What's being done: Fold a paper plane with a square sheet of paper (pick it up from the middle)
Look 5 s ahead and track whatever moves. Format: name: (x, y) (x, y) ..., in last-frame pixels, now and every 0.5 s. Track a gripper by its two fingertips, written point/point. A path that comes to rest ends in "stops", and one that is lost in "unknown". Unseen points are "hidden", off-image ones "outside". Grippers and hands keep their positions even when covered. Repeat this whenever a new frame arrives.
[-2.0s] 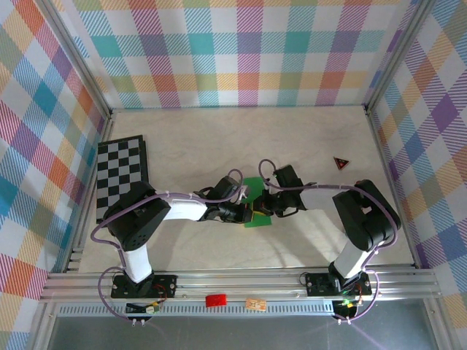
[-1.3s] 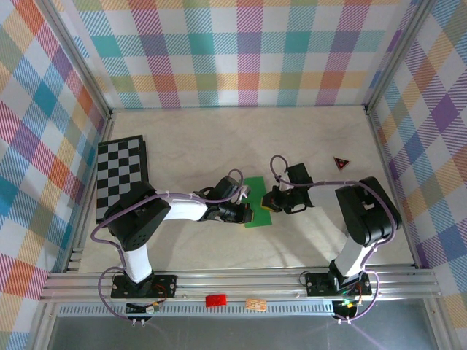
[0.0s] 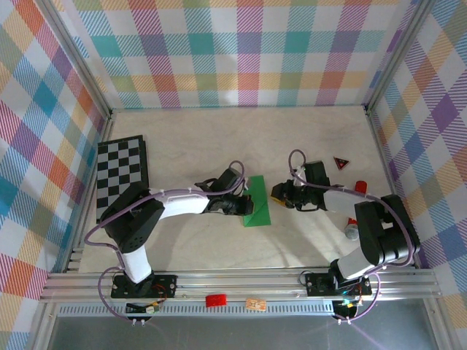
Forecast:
green paper sheet: (255, 201) (255, 202) (255, 202) (255, 201) (256, 201) (256, 201) (256, 201) (256, 201) (256, 201) (267, 194) (289, 187)
robot's left gripper: (251, 210)/(252, 210) (250, 208)/(250, 208) (251, 208)/(251, 208) (251, 209)/(251, 209) (251, 209)/(251, 209) (251, 209)/(252, 209) (252, 209)/(252, 209) (250, 206)/(253, 207) (241, 198)/(245, 199) (216, 189)/(221, 189) (211, 187)/(216, 187)
robot's right gripper: (270, 196)/(274, 199) (268, 211)/(274, 216) (262, 218)/(270, 223) (260, 216)/(268, 221) (256, 206)/(263, 211) (260, 202)/(265, 205) (262, 201)/(264, 202) (264, 201)/(264, 202) (264, 201)/(265, 201) (273, 188)/(274, 188) (292, 180)/(293, 180)

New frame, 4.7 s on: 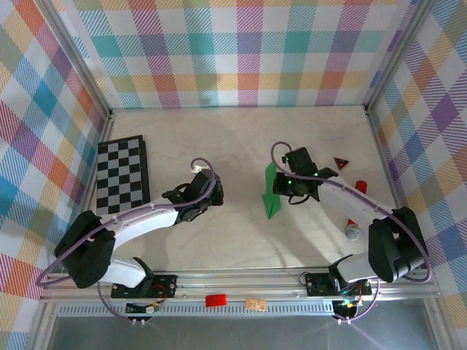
green paper sheet: (274, 190) (299, 186) (286, 191) (273, 197) (263, 200) (255, 200) stops
robot's left gripper: (214, 189)/(219, 189) (206, 187)/(211, 186) (193, 191)/(200, 190) (193, 192)/(200, 190) (192, 193)/(199, 191) (205, 195)/(212, 194) (230, 199)/(236, 198) (232, 197)/(239, 195) (235, 199)/(241, 196) (236, 204)/(243, 201) (238, 204)/(244, 202)
robot's right gripper: (276, 187)/(277, 187) (300, 181)/(300, 181) (289, 188)/(290, 187) (269, 194)/(272, 194) (241, 199)/(248, 198) (250, 194)/(255, 194) (260, 194)/(261, 195) (258, 197)/(259, 198) (257, 198)/(259, 199) (261, 200)/(262, 200) (261, 200)/(262, 200)

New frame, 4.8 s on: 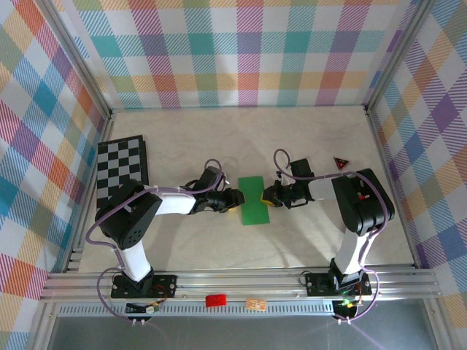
robot's right gripper: (262, 200)/(262, 201) (261, 200)/(262, 201) (261, 200)/(262, 201) (260, 197)/(263, 200) (261, 197)/(268, 198) (244, 220)/(252, 211) (241, 222)/(248, 210) (244, 219)/(250, 208) (246, 215)/(251, 208) (248, 215)/(250, 211) (249, 214)/(249, 213)

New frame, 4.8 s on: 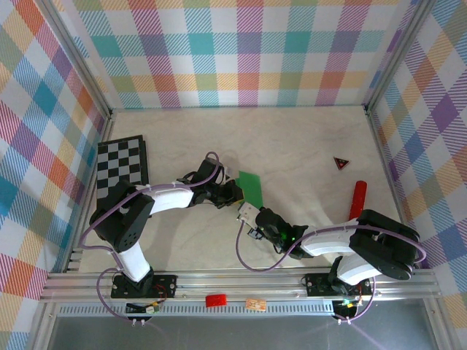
green paper sheet: (250, 195) (248, 198) (244, 198) (243, 206) stops
robot's left gripper: (242, 198)/(243, 197) (236, 197)/(243, 194) (227, 186)/(233, 182) (239, 183)/(240, 183) (245, 191)/(245, 191) (243, 197)/(244, 197) stops
robot's right gripper: (249, 214)/(250, 212) (249, 216)/(249, 215) (243, 213)/(244, 213) (241, 219)/(241, 218) (241, 221)/(241, 221) (243, 221)/(243, 221) (245, 215)/(245, 215) (246, 215)/(247, 215) stops

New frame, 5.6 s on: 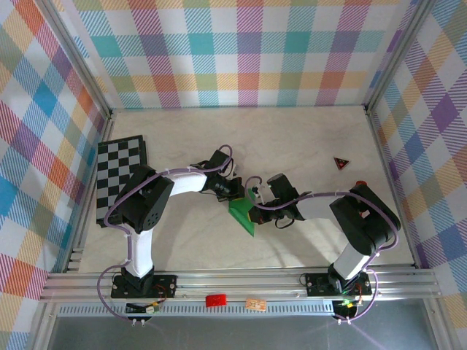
robot's left gripper: (244, 197)/(244, 197) (244, 197)/(244, 197) (244, 197)/(244, 197) (244, 197)/(244, 197) (244, 197)/(244, 197) (243, 192)/(244, 192) (234, 201)/(234, 201) (240, 206)/(240, 206) (237, 215)/(237, 215) (242, 209)/(242, 208) (238, 217)/(238, 217)

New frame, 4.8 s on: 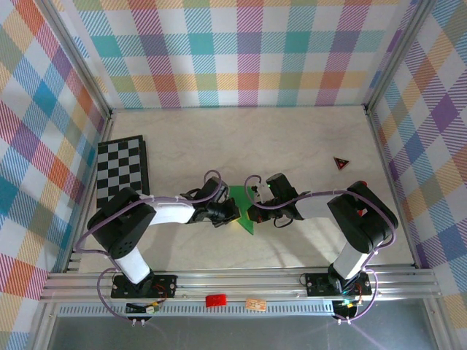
robot's right gripper: (249, 215)/(249, 215) (246, 209)/(253, 207) (244, 217)/(245, 217) (245, 228)/(246, 228) (247, 229)/(248, 229) (245, 229)/(246, 230) (254, 238)/(255, 238) (245, 227)/(246, 227) (253, 236)/(254, 236) (245, 225)/(246, 225) (246, 227)/(246, 227)

